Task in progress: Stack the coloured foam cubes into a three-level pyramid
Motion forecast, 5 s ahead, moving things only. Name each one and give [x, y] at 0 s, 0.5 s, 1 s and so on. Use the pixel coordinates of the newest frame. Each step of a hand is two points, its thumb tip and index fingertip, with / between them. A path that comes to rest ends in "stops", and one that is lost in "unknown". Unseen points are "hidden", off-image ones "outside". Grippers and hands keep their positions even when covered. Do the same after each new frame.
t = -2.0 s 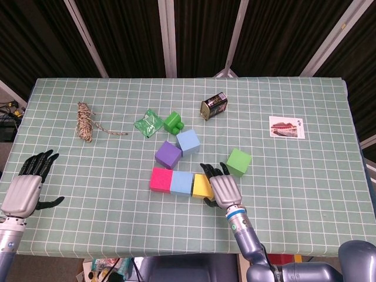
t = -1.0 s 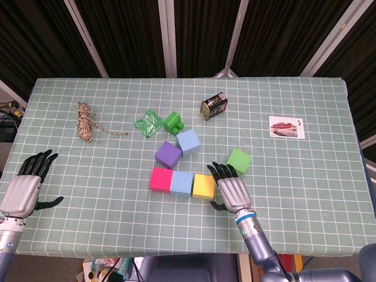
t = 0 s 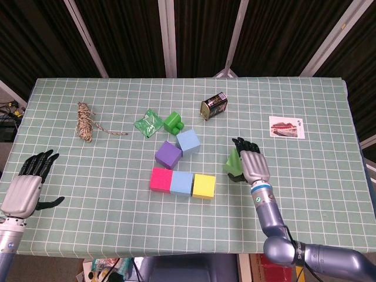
green foam cube: [239, 162] [239, 162] [239, 162] [239, 162] [240, 163] [244, 166] [248, 174] [257, 181] [261, 184] stops
left robot hand: [65, 197]/[59, 154] [65, 197]/[59, 154] [65, 198]/[59, 155] [65, 198]/[60, 155] [65, 198]/[61, 155] [66, 199]/[62, 156] [68, 200]/[64, 157] [69, 202]/[66, 159] stops
right robot hand: [229, 174]/[233, 139] [229, 173]/[233, 139] [233, 173]/[238, 140] [236, 172]/[240, 141] [239, 172]/[240, 140] [246, 176]/[243, 143] [251, 184]/[244, 152] [260, 191]/[252, 159] [264, 194]/[256, 162] [267, 195]/[257, 164] [266, 196]/[258, 165]

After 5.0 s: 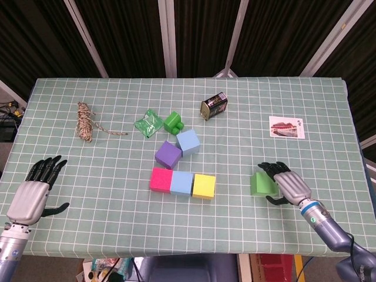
green foam cube: [264, 184] [264, 184] [264, 184] [265, 183] [263, 179] [258, 173] [237, 170] [218, 171] [206, 172] stops
right robot hand: [266, 196]/[258, 165] [263, 193]/[260, 161] [262, 193]/[260, 161] [263, 192]/[262, 160] [262, 188]/[261, 155] [258, 183]/[256, 149] [238, 180]/[234, 145] [218, 182]/[212, 146] [203, 183]/[197, 147] [204, 185]/[200, 148] [202, 187]/[199, 151]

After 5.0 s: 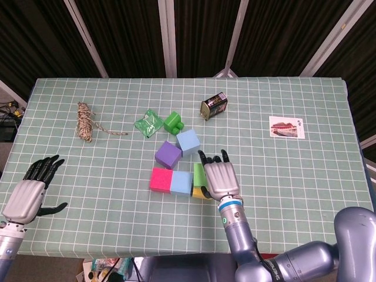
green foam cube: [206, 175] [203, 176] [198, 178] [193, 178] [191, 179] [192, 179] [194, 179] stops
right robot hand: [202, 187]/[199, 151] [199, 187]/[197, 152] [195, 189]/[193, 153] [189, 189]/[189, 153] [187, 190]/[187, 155] [187, 190]/[188, 155] [189, 190]/[191, 155] stops

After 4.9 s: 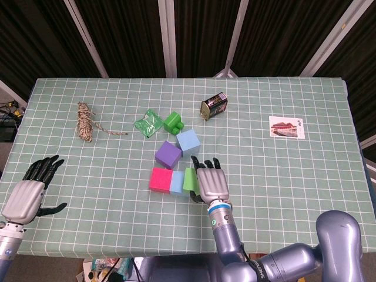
left robot hand: [67, 203]/[64, 159] [67, 203]/[64, 159] [67, 204]/[64, 160] [67, 205]/[66, 161] [67, 205]/[65, 161] [71, 204]/[71, 160] [88, 186]/[92, 144] [115, 166]/[128, 127] [143, 161]/[160, 125] [156, 163]/[172, 129] [160, 164]/[176, 130]
right robot hand: [191, 192]/[192, 156] [190, 192]/[190, 157] [195, 192]/[195, 157] [207, 188]/[208, 152] [241, 168]/[248, 133] [272, 184]/[280, 149] [279, 192]/[286, 157] [279, 193]/[286, 159] [280, 191]/[288, 158] stops

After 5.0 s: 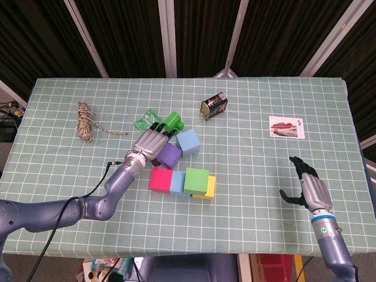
purple foam cube: [168, 155] [169, 155] [169, 155] [169, 155] [164, 152] [148, 150] [129, 157] [145, 161] [159, 170] [160, 172] [165, 173]
left robot hand: [160, 164]/[176, 130] [162, 163]/[179, 130] [163, 163]/[180, 130] [164, 164]/[181, 131] [159, 160]/[174, 128] [143, 158]/[158, 125] [124, 167]/[139, 132] [139, 170]/[154, 134] [155, 179]/[169, 142] [158, 182]/[170, 143] [162, 183]/[174, 144]

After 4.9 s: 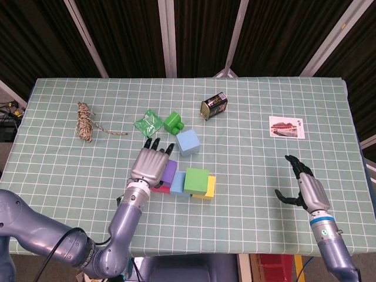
purple foam cube: [164, 173] [165, 175] [166, 176] [168, 177] [170, 178] [172, 179] stops
left robot hand: [162, 183]/[174, 144] [163, 185]/[174, 146] [164, 186]/[174, 147] [167, 187]/[176, 148] [169, 188]/[178, 150] [171, 189]/[179, 150] [172, 189]/[180, 150] stops

